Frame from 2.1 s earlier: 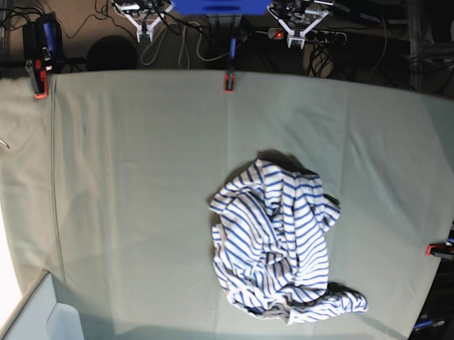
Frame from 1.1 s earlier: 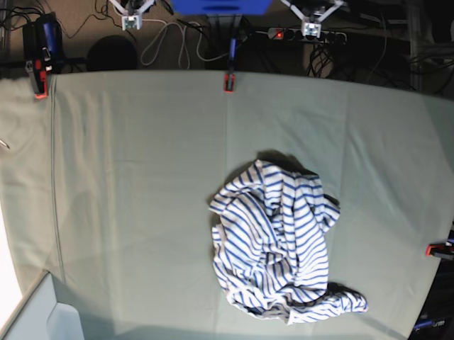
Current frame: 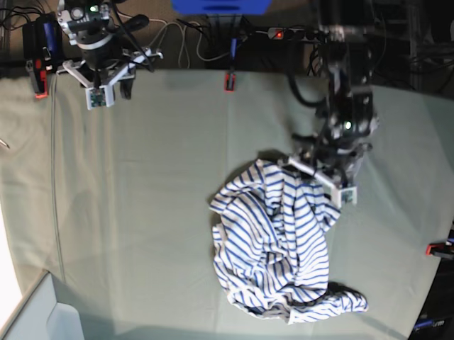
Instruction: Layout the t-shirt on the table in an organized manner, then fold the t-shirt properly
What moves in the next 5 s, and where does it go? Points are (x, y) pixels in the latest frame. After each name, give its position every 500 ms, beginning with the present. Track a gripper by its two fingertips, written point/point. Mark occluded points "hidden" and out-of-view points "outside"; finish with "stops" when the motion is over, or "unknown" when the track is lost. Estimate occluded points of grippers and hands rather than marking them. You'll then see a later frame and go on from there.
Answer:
blue and white striped t-shirt: (277, 245) (277, 245) (304, 224) (322, 199) (322, 199) (322, 199) (312, 182) (299, 168) (285, 162) (245, 165) (207, 166)
robot's left gripper: (325, 173)/(307, 176) (308, 180)/(301, 182) (379, 160)/(378, 160) (420, 125)/(420, 126) (418, 121)/(418, 121) (418, 121)/(417, 121) (415, 120)/(414, 121) (408, 128)/(407, 128) (413, 132)/(407, 138) (417, 157)/(403, 171) (345, 135)/(330, 147)
robot's right gripper: (128, 94)/(116, 95) (132, 93)/(113, 95) (142, 116)/(122, 119) (225, 151)/(198, 162) (217, 190)/(188, 200) (234, 185)/(205, 195) (215, 178)/(213, 179) (152, 113)/(150, 113) (127, 119)/(125, 119) (62, 151)/(60, 151) (35, 164)/(34, 163)

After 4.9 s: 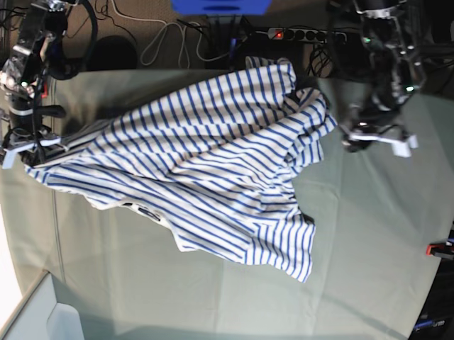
blue and white striped t-shirt: (207, 166) (206, 167) (235, 188) (233, 204) (233, 202) (233, 201) (236, 202) (236, 207) (237, 209) (242, 211) (243, 211)
robot's left gripper: (368, 133)/(354, 146) (316, 149)/(304, 156) (378, 203)/(377, 205) (361, 240)/(347, 251) (387, 187)/(364, 205) (373, 176)/(350, 193) (386, 209)/(385, 210) (389, 310)/(388, 312) (378, 300)/(353, 317) (354, 174)/(330, 188) (341, 165)/(324, 175)
robot's right gripper: (30, 161)/(29, 161) (40, 159)/(39, 158) (49, 168)/(48, 168) (54, 170)/(52, 170) (54, 169)/(52, 169) (65, 162)/(63, 162) (62, 170)/(61, 169) (63, 157)/(62, 157) (63, 158)/(62, 158) (74, 163)/(73, 162) (77, 163)/(75, 163)

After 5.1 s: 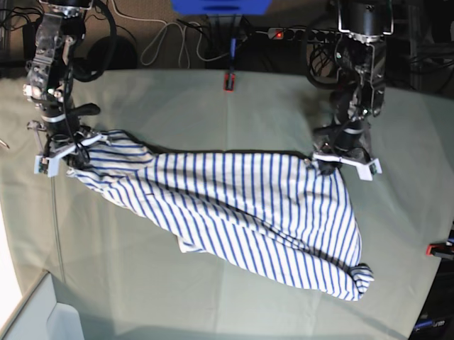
blue and white striped t-shirt: (243, 211) (267, 203) (291, 181) (281, 222) (266, 286) (239, 289) (227, 283) (229, 273) (223, 275) (223, 269) (223, 269)
robot's left gripper: (332, 168)/(325, 172) (431, 183)/(429, 184) outside outside outside outside outside outside outside outside (388, 261)/(359, 274)
robot's right gripper: (77, 163)/(76, 162) (106, 158)/(104, 158) (160, 115)/(158, 115) (97, 205)/(95, 205) outside outside outside outside outside outside (94, 275)/(72, 271)

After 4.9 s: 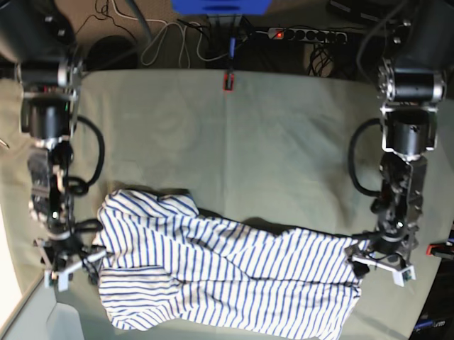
blue and white striped t-shirt: (223, 269) (223, 269) (223, 269) (221, 263) (208, 242) (200, 229) (200, 229) (199, 246) (197, 289) (192, 324) (190, 319)
robot's left gripper: (389, 261)/(361, 275) (391, 235)/(364, 250) (388, 236)/(361, 251) (392, 235)/(366, 250) (379, 234)/(352, 249) (368, 216)/(341, 229) (357, 213)/(346, 218) (380, 260)/(380, 260) (374, 332)/(374, 332) outside outside
robot's right gripper: (92, 285)/(70, 280) (99, 209)/(76, 205) (122, 204)/(101, 199) (111, 184)/(109, 184) (74, 145)/(72, 145) (81, 143)/(79, 143) (81, 148)/(79, 148) (78, 158)/(76, 158) (55, 296)/(52, 295) outside outside

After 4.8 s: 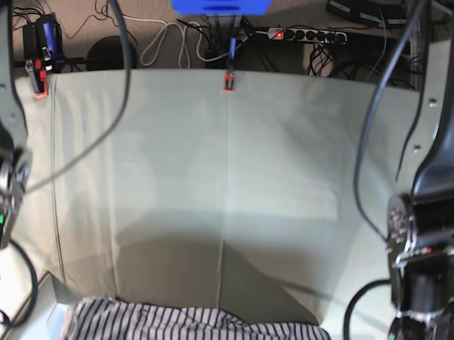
blue and white striped t-shirt: (181, 327) (203, 306) (219, 262) (231, 204) (224, 194) (221, 205) (217, 216) (213, 226) stops
robot's left gripper: outside outside (404, 242)/(404, 243) (429, 148)/(429, 148) (422, 128)/(422, 129) (423, 137)/(423, 137) (409, 181)/(408, 181) (387, 225)/(387, 225) (379, 227)/(371, 239) (392, 188)/(376, 206) (380, 182)/(365, 200)
robot's right gripper: outside outside (51, 225)/(49, 226) (63, 135)/(61, 136) (51, 112)/(49, 112) (62, 118)/(60, 118) (72, 152)/(70, 153) (72, 194)/(70, 194) (77, 209)/(63, 210) (64, 177)/(46, 178) (67, 170)/(49, 171)

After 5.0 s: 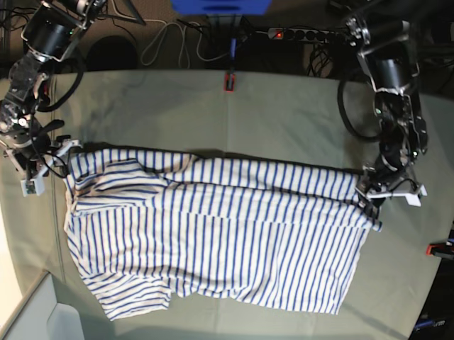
blue and white striped t-shirt: (212, 227) (212, 227) (212, 245) (206, 226) (221, 174) (222, 163) stops
robot's left gripper: (380, 182)/(365, 200) (375, 194)/(374, 195) (394, 221)/(393, 222) (383, 199)/(382, 200) (407, 135)/(406, 136) (404, 118)/(403, 120) (431, 142)/(419, 157) (436, 194)/(425, 210) (415, 215)/(406, 232) (390, 223)/(374, 234) (385, 218)/(368, 226)
robot's right gripper: (67, 170)/(49, 171) (86, 157)/(69, 157) (46, 189)/(43, 189) (42, 162)/(39, 162) (56, 102)/(53, 102) (63, 85)/(58, 86) (37, 118)/(15, 115) (83, 218)/(61, 218) (112, 214)/(92, 215) (99, 211)/(97, 211) (99, 210)/(97, 210)

